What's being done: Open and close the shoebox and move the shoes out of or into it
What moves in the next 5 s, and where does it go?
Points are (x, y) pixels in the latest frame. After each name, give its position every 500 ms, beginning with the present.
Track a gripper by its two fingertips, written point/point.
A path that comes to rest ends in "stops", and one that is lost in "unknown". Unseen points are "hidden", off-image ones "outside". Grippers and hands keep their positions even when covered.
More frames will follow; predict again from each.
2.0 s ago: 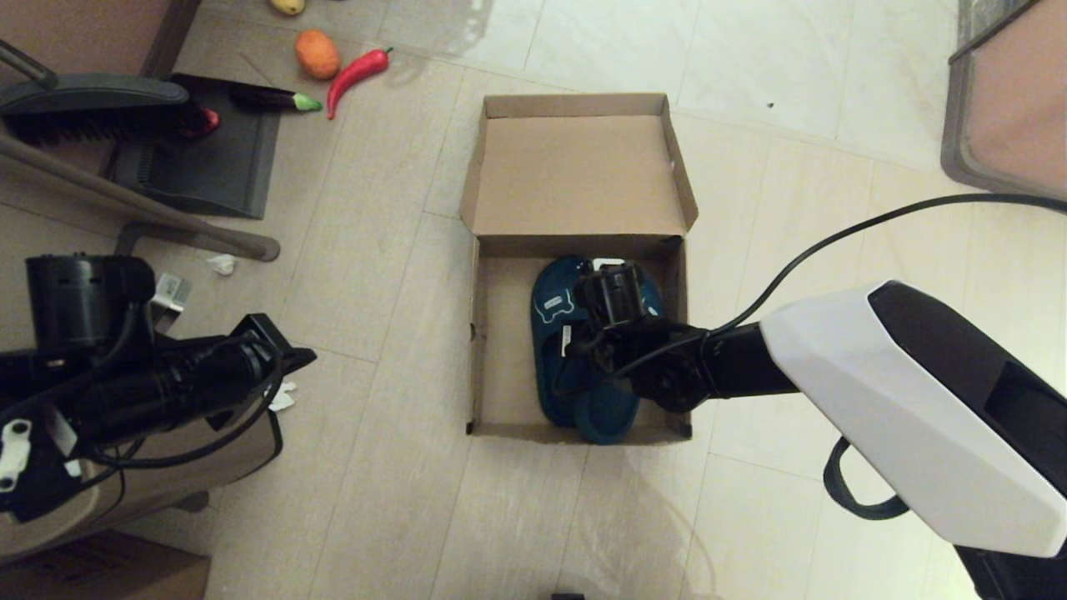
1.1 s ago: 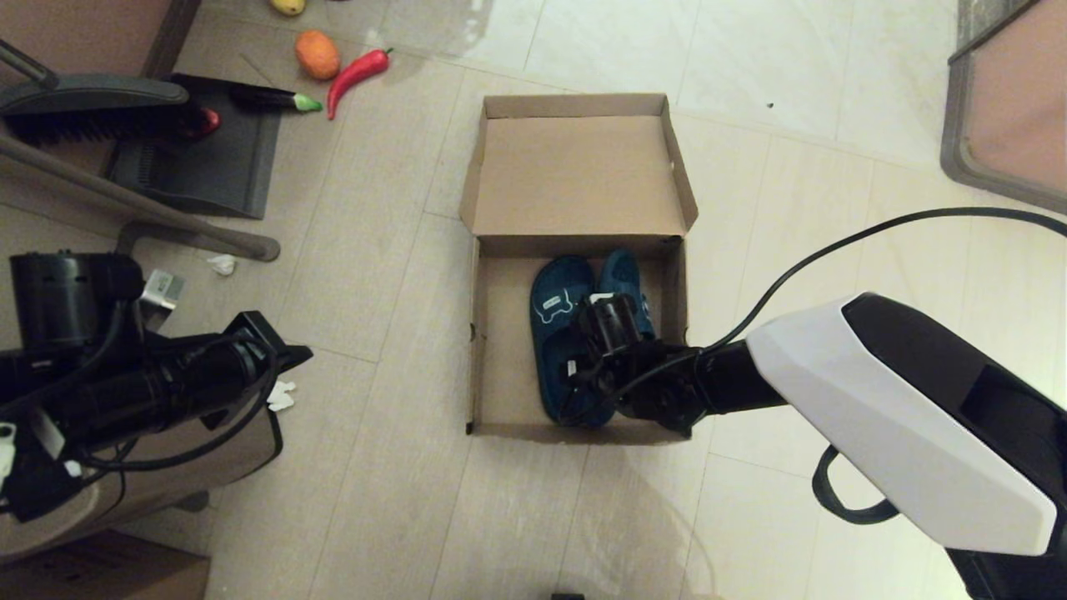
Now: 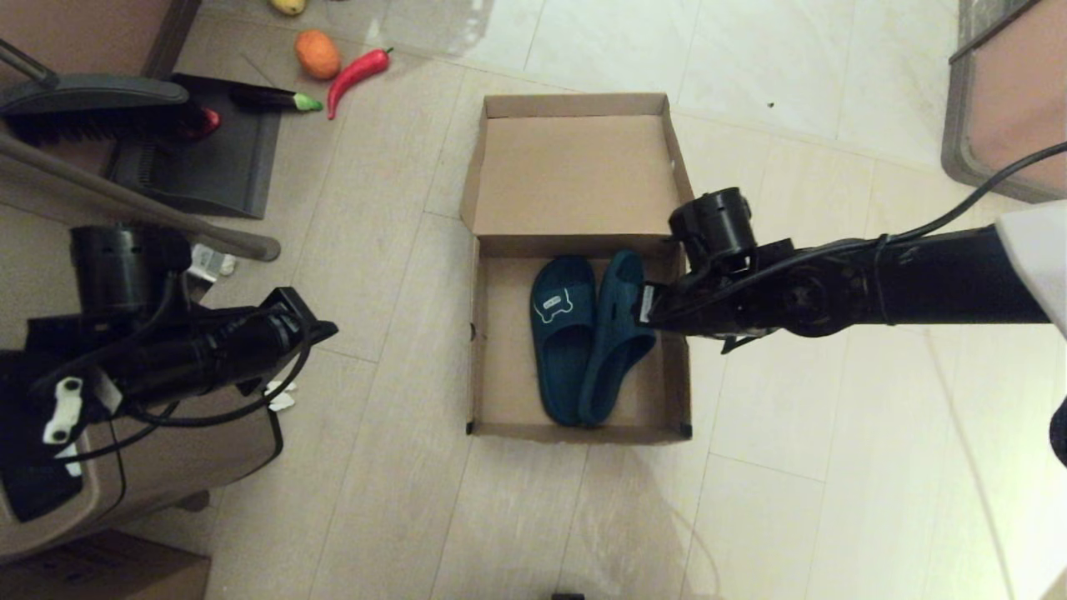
brown cardboard shoebox: (579, 270) (579, 270) (579, 270) (579, 270) (574, 276) (574, 311) (584, 354) stops
dark teal slipper: (617, 337) (617, 337) (617, 337) (617, 337) (614, 344) (617, 377) (629, 415) (633, 424) stops
dark teal slipper: (567, 340) (567, 340) (567, 340) (567, 340) (563, 346) (563, 379) (572, 411) (575, 423) stops
robot's left gripper: (326, 338)/(328, 336) (376, 281)/(377, 280) (421, 257)/(422, 256) (459, 275)/(460, 274) (470, 300)/(472, 299) (469, 342)/(470, 341) (472, 386)/(473, 385) (460, 392)/(461, 391) (431, 310)/(433, 309) (447, 260)/(448, 259) (473, 267)/(473, 266)
robot's right gripper: (631, 305)/(668, 313) (724, 267)/(726, 268) (715, 247)/(716, 249) (694, 258)/(694, 260) (677, 279)/(678, 281) (681, 314)/(681, 316) (701, 356)/(702, 358) (731, 355)/(732, 357) (727, 275)/(727, 276) (698, 263)/(698, 264) (680, 263)/(681, 264)

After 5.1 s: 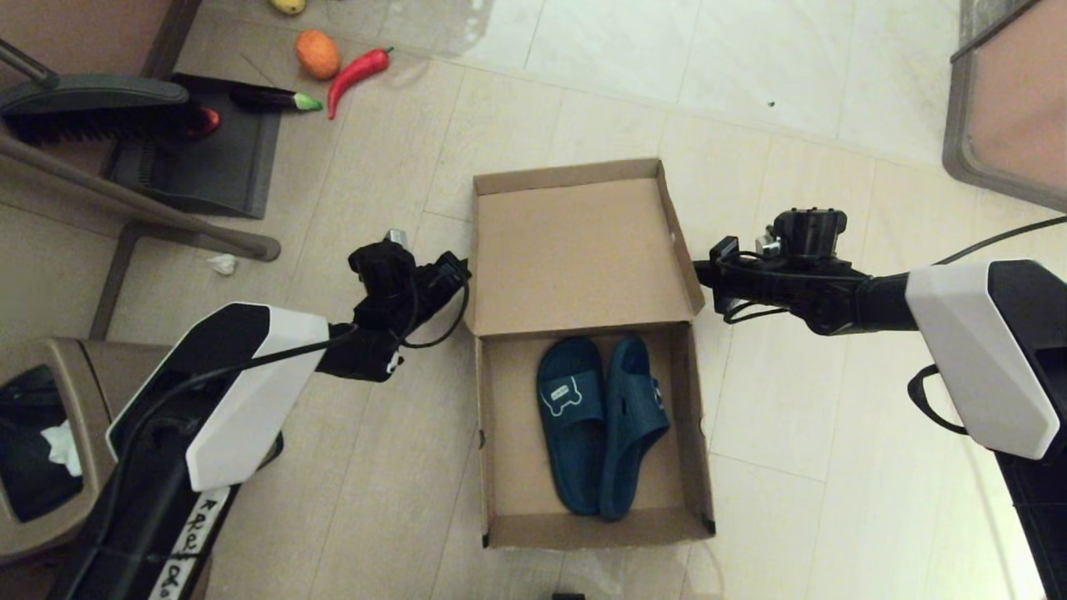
brown cardboard shoebox: (585, 355) (600, 331) (610, 307) (616, 288) (631, 286) (643, 288) (648, 289) (652, 297) (659, 339) (665, 400) (648, 431)
dark teal slipper: (634, 425) (647, 419) (655, 413) (654, 411) (649, 415) (646, 418) (645, 420) (645, 420) (650, 419) (651, 427) hidden
dark teal slipper: (575, 423) (589, 418) (596, 413) (595, 408) (593, 409) (592, 411) (592, 412) (592, 412) (597, 410) (602, 416) hidden
robot's left gripper: (477, 268)/(478, 267) (491, 260)/(492, 259) (490, 241)/(491, 240) (499, 227)/(500, 226) (513, 214)/(514, 213) (524, 190)/(525, 189) (519, 168)/(520, 167) (520, 163)/(521, 162) (527, 213)/(529, 212) (532, 282)/(533, 280) (509, 307)/(511, 306)
robot's right gripper: (679, 261)/(679, 263) (687, 254)/(687, 256) (711, 219)/(711, 221) (710, 218)/(710, 221) (717, 213)/(717, 215) (750, 205)/(749, 207) (778, 195)/(777, 197) (786, 195)/(785, 198) (801, 238)/(800, 241) (841, 339)/(840, 343) (868, 422)/(867, 426)

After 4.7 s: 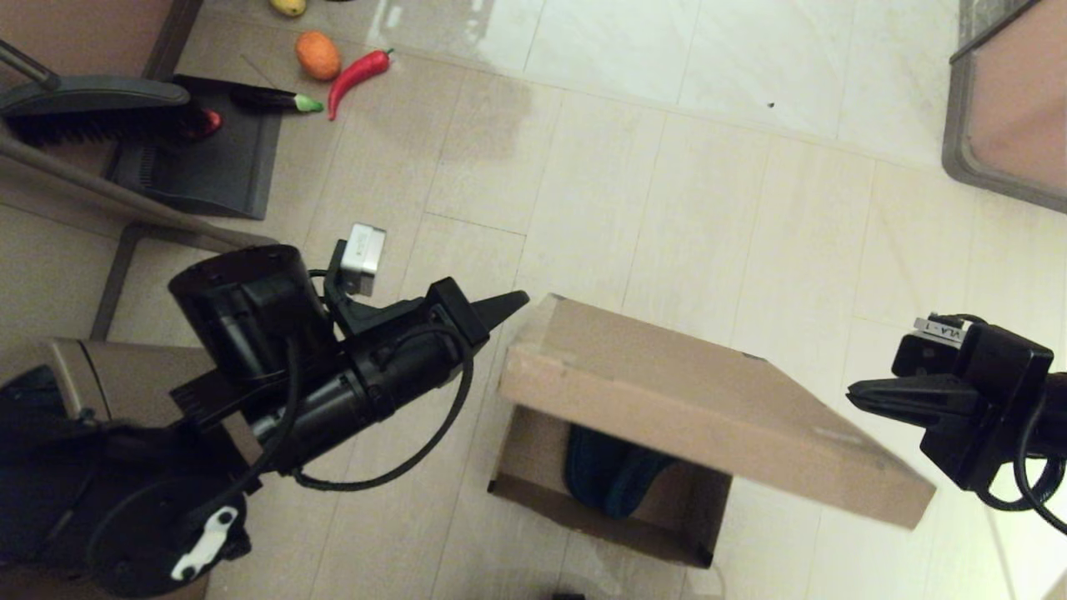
brown cardboard shoebox: (667, 425) (631, 436) (629, 437) (629, 437) (629, 437) (629, 437) (629, 437) (618, 433) (601, 426) stops
robot's left gripper: (520, 307)/(521, 305) (508, 302)/(510, 300) (476, 322)/(478, 321) (457, 393)/(459, 393) (442, 415)/(444, 415) (466, 385)/(468, 385) (466, 359)/(468, 359) (449, 358)/(451, 357) (434, 357)/(436, 357) (395, 372)/(397, 372) (237, 476)/(239, 476)
robot's right gripper: (857, 386)/(855, 389) (878, 431)/(877, 435) (930, 337)/(927, 339) (917, 431)/(917, 432) (907, 445)/(909, 445) (831, 447)/(833, 447) (777, 411)/(779, 411) (730, 391)/(731, 391) (709, 360)/(711, 360) (749, 344)/(752, 344) (928, 525)/(932, 524)

